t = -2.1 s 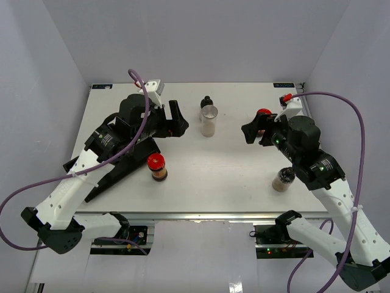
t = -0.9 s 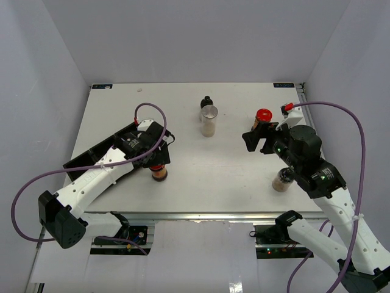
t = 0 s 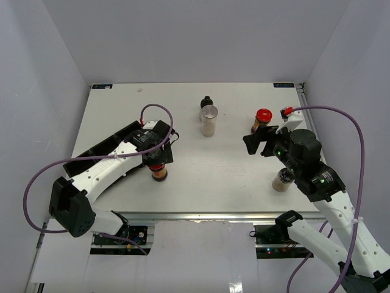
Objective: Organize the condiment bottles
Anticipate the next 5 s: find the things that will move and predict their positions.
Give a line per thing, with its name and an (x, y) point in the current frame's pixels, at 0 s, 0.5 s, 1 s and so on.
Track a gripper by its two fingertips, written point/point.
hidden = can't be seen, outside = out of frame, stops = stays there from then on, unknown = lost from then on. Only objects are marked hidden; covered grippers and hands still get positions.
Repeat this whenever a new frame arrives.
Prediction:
red-lidded sauce jar: (157, 167) (157, 167) (144, 152) (124, 130) (88, 142) (79, 153) (79, 158) (81, 158) stops
robot's left gripper: (145, 165)/(165, 162) (149, 167)/(165, 164) (144, 163)/(161, 160) (114, 132)/(129, 122) (77, 149)/(89, 135) (70, 158)/(80, 144) (73, 166)/(82, 151) (75, 166)/(83, 152) (77, 169)/(86, 155) (76, 168)/(85, 154) (71, 159)/(82, 141)
robot's right gripper: (244, 137)/(264, 135) (244, 139)/(264, 137) (244, 139)/(264, 137) (247, 139)/(267, 138) (248, 139)/(269, 137) (252, 141)/(273, 138) stops

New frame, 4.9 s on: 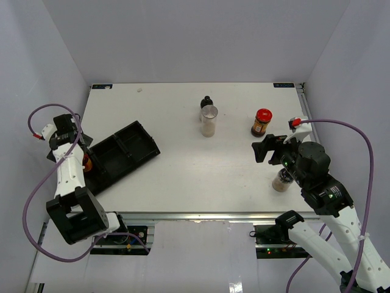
red-lidded sauce jar: (261, 123) (261, 123) (261, 123) (261, 123) (261, 123) (261, 123) (260, 122) (247, 142) (222, 154) (188, 159) (179, 161)
robot's left gripper: (74, 165)/(84, 147) (78, 145)/(93, 128) (156, 135)/(175, 133) (177, 156)/(195, 160) (171, 154)/(189, 159) (170, 156)/(189, 160) (169, 153)/(188, 156) (162, 128)/(183, 127) (140, 129)/(161, 125) (131, 134)/(153, 129) (128, 136)/(150, 132)
robot's right gripper: (253, 143)/(274, 140) (252, 143)/(273, 144) (258, 129)/(280, 133) (261, 117)/(281, 121) (256, 110)/(275, 112) (253, 118)/(272, 119) (255, 115)/(270, 116) (243, 137)/(259, 134) (216, 152)/(230, 146) (178, 156)/(191, 147) (171, 160)/(183, 151)

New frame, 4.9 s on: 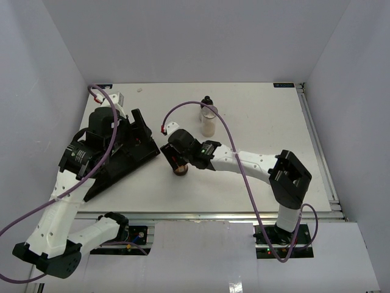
red-lidded sauce jar: (179, 161) (179, 161) (179, 161) (179, 161) (179, 161) (179, 161) (177, 161) (169, 143) (122, 132) (103, 152) (93, 165)
robot's left gripper: (129, 136)/(150, 131) (128, 137)/(150, 132) (138, 137)/(159, 136) (160, 149)/(180, 151) (166, 154)/(186, 156) (170, 158)/(188, 159) (168, 158)/(185, 159) (162, 142)/(179, 141) (112, 134)/(129, 126) (90, 151)/(106, 140) (79, 164)/(92, 151)
robot's right gripper: (171, 160)/(183, 151) (168, 158)/(184, 146) (178, 133)/(198, 123) (231, 118)/(253, 114) (237, 119)/(260, 116) (237, 124)/(259, 120) (236, 126)/(258, 122) stops

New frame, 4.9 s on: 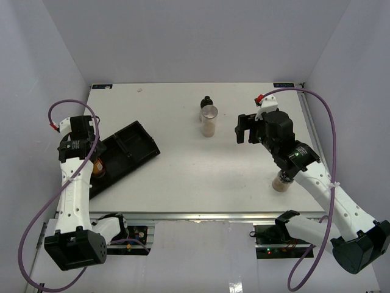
red-lidded sauce jar: (94, 165) (90, 164) (89, 164) (90, 165) (90, 166) (89, 168) (91, 174) (91, 178) (89, 175) stops
robot's left gripper: (81, 163)/(96, 151) (75, 165)/(86, 151) (75, 166)/(86, 151) (75, 166)/(86, 151) (76, 168)/(87, 153) (75, 168)/(86, 154) (75, 174)/(85, 159) (78, 181)/(87, 166) (77, 178)/(86, 163) (79, 179)/(87, 164) (80, 178)/(89, 164)

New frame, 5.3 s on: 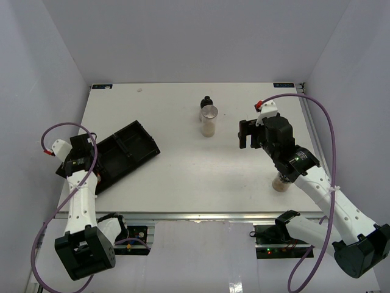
tall clear silver-lidded shaker: (208, 121) (208, 121) (208, 121) (208, 121) (208, 121) (208, 121) (208, 121) (160, 124) (112, 127) (104, 144) (108, 148)
robot's left gripper: (79, 178)/(89, 160) (70, 163)/(85, 145) (123, 130)/(141, 123) (175, 112)/(193, 114) (199, 108)/(216, 114) (202, 110)/(218, 116) (204, 112)/(218, 117) (177, 114)/(194, 118) (99, 121)/(116, 113) (88, 141)/(103, 130) (95, 146)/(109, 135)
robot's right gripper: (239, 133)/(261, 128) (240, 133)/(261, 128) (240, 133)/(262, 128) (245, 133)/(267, 129) (249, 132)/(272, 128) (251, 132)/(274, 128) stops

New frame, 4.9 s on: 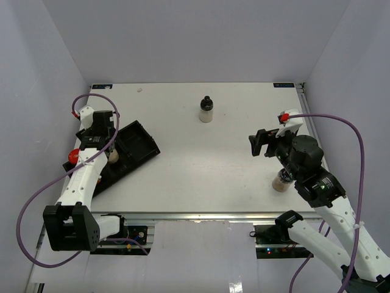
black-capped white powder bottle: (207, 109) (207, 109) (207, 109) (207, 109) (207, 109) (207, 109) (207, 109) (207, 109) (203, 110) (179, 111) (141, 105)
robot's left gripper: (94, 146)/(108, 135) (99, 147)/(113, 137) (97, 145)/(114, 133) (111, 117)/(132, 110) (164, 115)/(183, 117) (190, 103)/(206, 109) (200, 103)/(215, 110) (202, 103)/(214, 108) (202, 104)/(213, 109) (179, 97)/(192, 100) (122, 105)/(137, 101)
robot's right gripper: (250, 135)/(273, 130) (251, 135)/(273, 130) (251, 135)/(273, 130) (252, 138)/(274, 139) (256, 141)/(278, 143) (253, 137)/(275, 137) (256, 137)/(279, 135) (259, 137)/(282, 135) (261, 137)/(284, 135) (261, 138)/(283, 135) (257, 139)/(279, 136)

